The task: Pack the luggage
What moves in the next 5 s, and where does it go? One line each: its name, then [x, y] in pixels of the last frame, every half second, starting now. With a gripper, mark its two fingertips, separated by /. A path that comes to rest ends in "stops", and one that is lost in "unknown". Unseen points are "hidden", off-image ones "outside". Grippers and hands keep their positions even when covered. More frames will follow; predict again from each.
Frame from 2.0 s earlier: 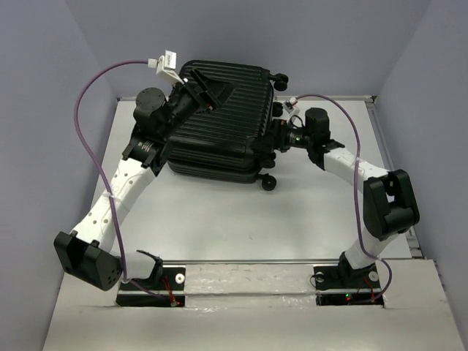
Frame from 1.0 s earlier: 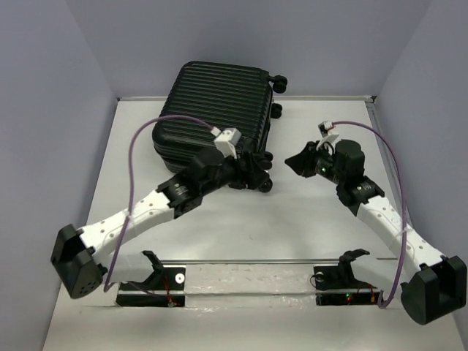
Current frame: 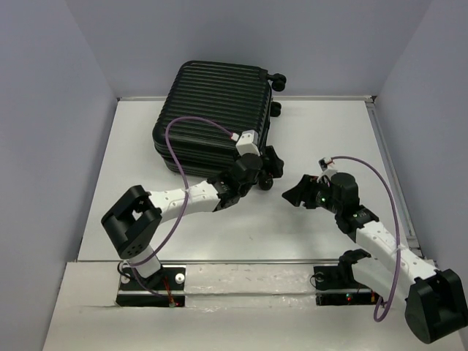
black ribbed hard-shell suitcase: [216, 121] [216, 119] [220, 118] [220, 118] [220, 118] [221, 118] [221, 118] [221, 118] [221, 118] [221, 118] [228, 119]
robot's left gripper: [260, 163]/[282, 160] [265, 157]/[279, 155] [271, 154]/[287, 154] [268, 154]/[291, 154] [266, 151]/[288, 152] [267, 151]/[285, 151] [272, 149]/[279, 149] [273, 149]/[279, 149] [273, 148]/[279, 149] [273, 148]/[280, 149] [281, 146]/[287, 147]
robot's right gripper: [282, 194]/[293, 194] [278, 199]/[288, 200] [278, 198]/[287, 199] [274, 179]/[278, 178] [268, 165]/[275, 162] [267, 163]/[272, 160] [270, 163]/[274, 162] [271, 158]/[274, 158] [270, 155]/[271, 156] [270, 156]/[270, 157] [275, 160]/[275, 160]

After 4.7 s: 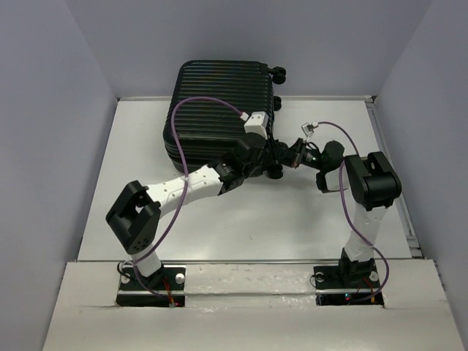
black ribbed hard-shell suitcase: [222, 118] [232, 120] [238, 121] [240, 120] [237, 117] [229, 115] [227, 116] [225, 116] [224, 116] [222, 121] [223, 129]
robot's left gripper: [274, 148]/[280, 149] [287, 146]/[294, 147] [295, 152]/[301, 153] [293, 152]/[299, 153] [293, 142]/[299, 142] [275, 143]/[281, 143] [273, 146]/[278, 146] [271, 147]/[276, 147] [270, 147]/[276, 147] [289, 127]/[290, 127] [297, 134]/[307, 135]
robot's right gripper: [270, 158]/[270, 158] [279, 162]/[279, 162] [290, 166]/[290, 166] [290, 167]/[290, 167] [264, 208]/[264, 208] [288, 179]/[292, 179] [276, 163]/[284, 161] [268, 165]/[272, 162] [268, 162]/[268, 162] [241, 186]/[241, 186] [236, 193]/[236, 193]

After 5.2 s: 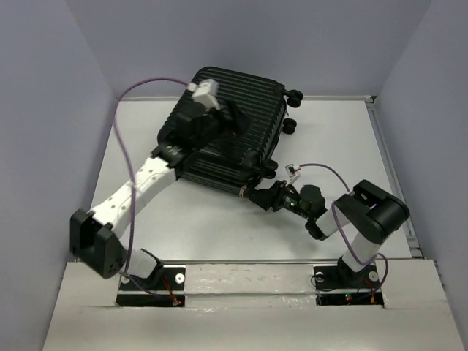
robot's left gripper: [238, 124]/[258, 122] [143, 137]/[161, 123] [151, 148]/[163, 133] [163, 163]/[174, 147] [161, 179]/[174, 163] [153, 143]/[171, 134] [178, 172]/[196, 172] [182, 175]/[200, 177] stops
robot's right gripper: [248, 197]/[253, 196] [274, 180]/[277, 180] [286, 147]/[286, 147] [276, 122]/[276, 122] [260, 101]/[270, 104] [280, 103]/[284, 103] [289, 174]/[295, 172] [277, 163]/[285, 160] [276, 162]/[280, 160] [274, 163]/[281, 160] [273, 165]/[275, 164]

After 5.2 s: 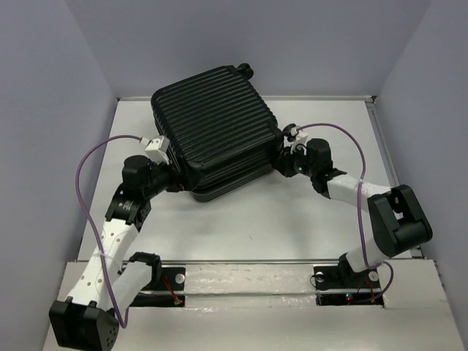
black ribbed hard-shell suitcase: [219, 132] [225, 129] [228, 129] [238, 128] [246, 127] [246, 127] [245, 127] [244, 127] [233, 123] [215, 124] [215, 124]
robot's left gripper: [185, 174]/[204, 174] [191, 172]/[211, 172] [197, 173]/[216, 170] [210, 154]/[231, 149] [169, 87]/[194, 77] [170, 89]/[186, 77] [188, 104]/[196, 91] [190, 116]/[199, 103] [164, 142]/[175, 125] [142, 117]/[156, 102] [210, 173]/[228, 170]
robot's right gripper: [272, 164]/[273, 164] [238, 184]/[238, 183] [204, 203]/[204, 203] [216, 238]/[216, 238] [260, 201]/[271, 198] [291, 187]/[291, 187] [307, 172]/[307, 172] [291, 161]/[291, 161] [283, 145]/[283, 145] [272, 146]/[272, 146] [262, 187]/[269, 183]

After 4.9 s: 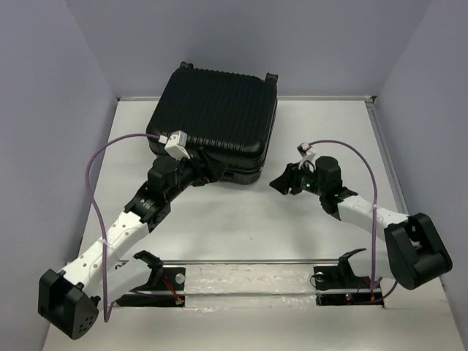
black ribbed hard-shell suitcase: [215, 124] [213, 124] [211, 122] [211, 122] [215, 122] [215, 123] [214, 125] [214, 126] [223, 129] [238, 138] [243, 140]
robot's left gripper: [208, 166]/[226, 163] [214, 174]/[233, 173] [222, 174]/[241, 173] [225, 169]/[244, 167] [236, 161]/[255, 159] [254, 163]/[274, 163] [141, 100]/[161, 87] [145, 121]/[161, 109] [171, 124]/[185, 115] [179, 152]/[194, 143] [183, 172]/[198, 164]
robot's right gripper: [269, 182]/[277, 180] [257, 171]/[264, 167] [256, 168]/[259, 166] [255, 169]/[255, 169] [263, 175]/[263, 175] [243, 180]/[243, 180] [245, 185]/[245, 185] [243, 187]/[243, 187] [244, 189]/[244, 189] [207, 198]/[207, 198] [193, 209]/[193, 209]

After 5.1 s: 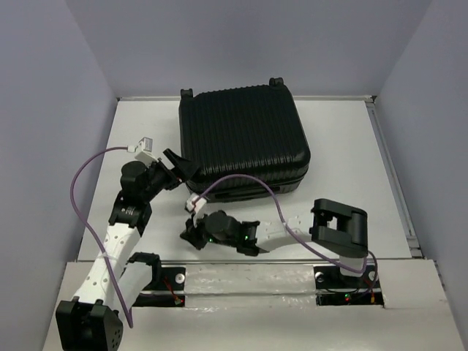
black ribbed hard-shell suitcase: [244, 140] [244, 140] [243, 140] [239, 138] [228, 135] [228, 135] [228, 135] [227, 135] [226, 133] [225, 129] [224, 126]
robot's left gripper: [184, 171]/[199, 163] [184, 170]/[201, 163] [181, 169]/[199, 163] [204, 182]/[225, 181] [225, 184]/[247, 186] [225, 175]/[246, 179] [225, 192]/[246, 196] [225, 187]/[246, 190] [223, 185]/[244, 186] [225, 181]/[248, 182] [233, 179]/[255, 180]
robot's right gripper: [181, 232]/[181, 232] [238, 191]/[256, 182] [296, 120]/[317, 126] [268, 103]/[285, 105] [252, 78]/[264, 82] [275, 136]/[275, 136] [251, 204]/[256, 201] [243, 195]/[249, 190] [242, 191]/[242, 191] [236, 199]/[236, 199] [221, 193]/[221, 193]

